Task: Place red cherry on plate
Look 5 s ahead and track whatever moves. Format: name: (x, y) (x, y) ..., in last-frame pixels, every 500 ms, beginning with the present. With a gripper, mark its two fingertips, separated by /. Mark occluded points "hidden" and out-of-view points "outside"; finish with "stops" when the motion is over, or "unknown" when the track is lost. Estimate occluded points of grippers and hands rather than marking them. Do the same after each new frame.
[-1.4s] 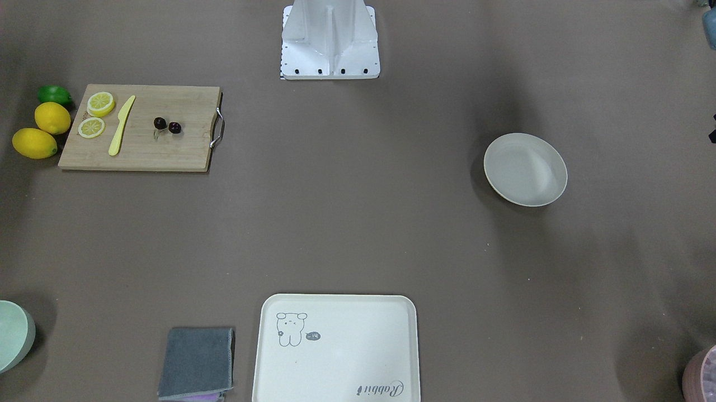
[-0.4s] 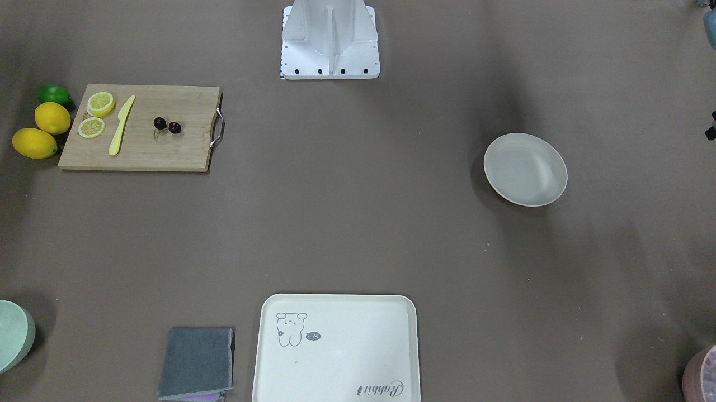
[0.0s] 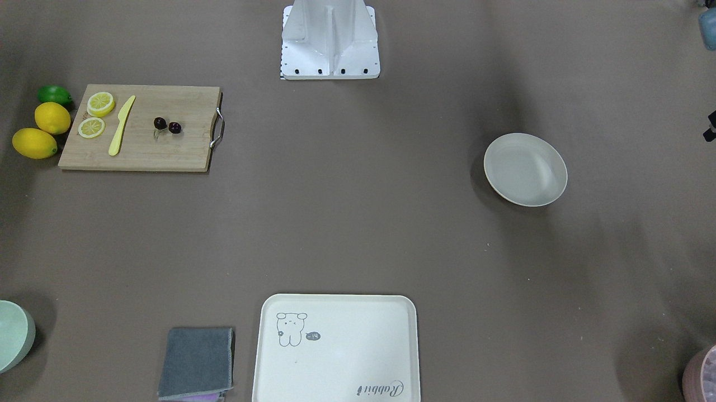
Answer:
round cream plate: (526, 170) (526, 170) (526, 170) (526, 170) (526, 170) (526, 170) (526, 170) (526, 170) (525, 170) (523, 170) (511, 168)
robot's left gripper: outside/(707, 138) outside/(710, 141) outside/(707, 138) outside/(707, 136) outside/(713, 128) outside/(714, 125) (659, 146)/(623, 140) (589, 171)/(556, 164) (580, 177)/(551, 169) (569, 174)/(547, 167) (557, 170)/(556, 170)

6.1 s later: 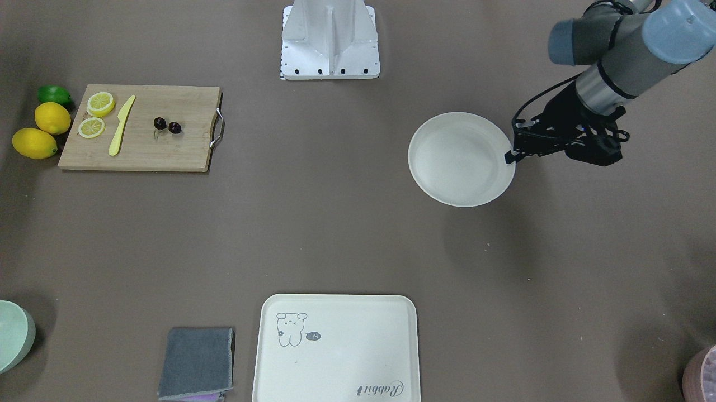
round cream plate: (461, 160) (362, 142) (343, 134) (334, 127) (327, 121) stops
robot's left gripper: (506, 161)/(505, 161) (402, 143)/(400, 142) (365, 120)/(364, 120) (364, 121)/(363, 121) (373, 125)/(361, 123) (396, 136)/(363, 129) (436, 156)/(401, 150) (518, 172)/(481, 166) (637, 171)/(596, 164) (703, 156)/(659, 149) outside/(681, 136)

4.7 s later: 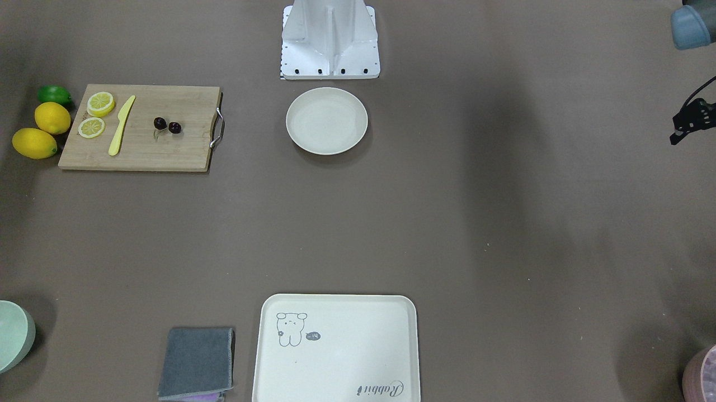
robot's left gripper: outside/(673, 142) outside/(694, 128) outside/(710, 125) stops
robot's right gripper: outside outside outside outside outside (104, 107)/(58, 123) (170, 114)/(129, 126) (190, 120)/(150, 131) (186, 128)/(146, 136) (187, 133)/(149, 142) (186, 122)/(149, 132)

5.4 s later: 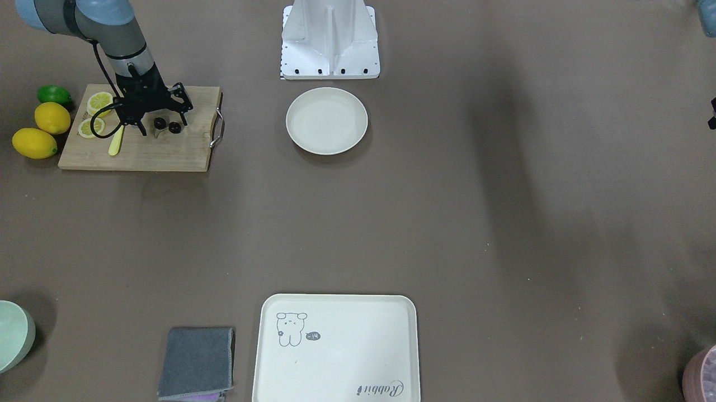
pair of dark red cherries: (167, 126) (164, 129) (161, 132) (167, 132) (206, 120) (241, 118) (276, 118) (311, 117) (319, 117) stops
robot's left gripper: outside/(712, 127) outside/(712, 127) outside/(712, 126) outside/(712, 126) outside/(712, 127) outside/(711, 126) outside/(711, 127) outside/(711, 126) outside/(710, 127) outside/(706, 126) outside
robot's right gripper: (183, 124)/(145, 134) (177, 130)/(158, 135) (175, 133)/(164, 135) (175, 143)/(163, 145) (219, 126)/(206, 129) (285, 101)/(273, 106) (323, 104)/(313, 108) (327, 110)/(315, 114) (308, 118)/(273, 127) (189, 150)/(146, 157) (67, 159)/(19, 162)

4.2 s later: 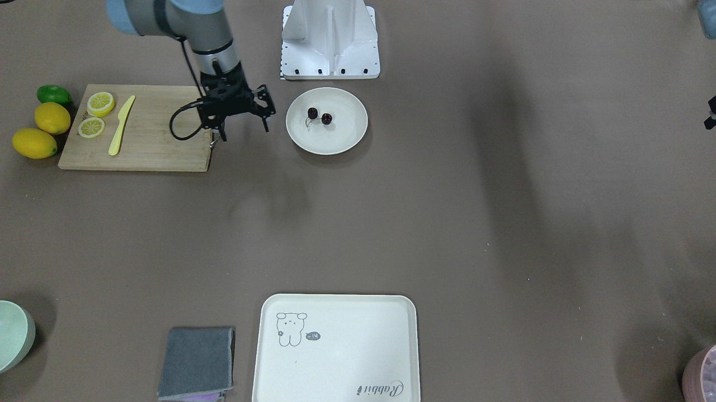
robot's left gripper: outside/(708, 127) outside/(711, 127) outside outside stops
robot's right gripper: (266, 131)/(228, 139) (144, 155)/(99, 160) (25, 161)/outside outside outside outside outside outside outside outside outside

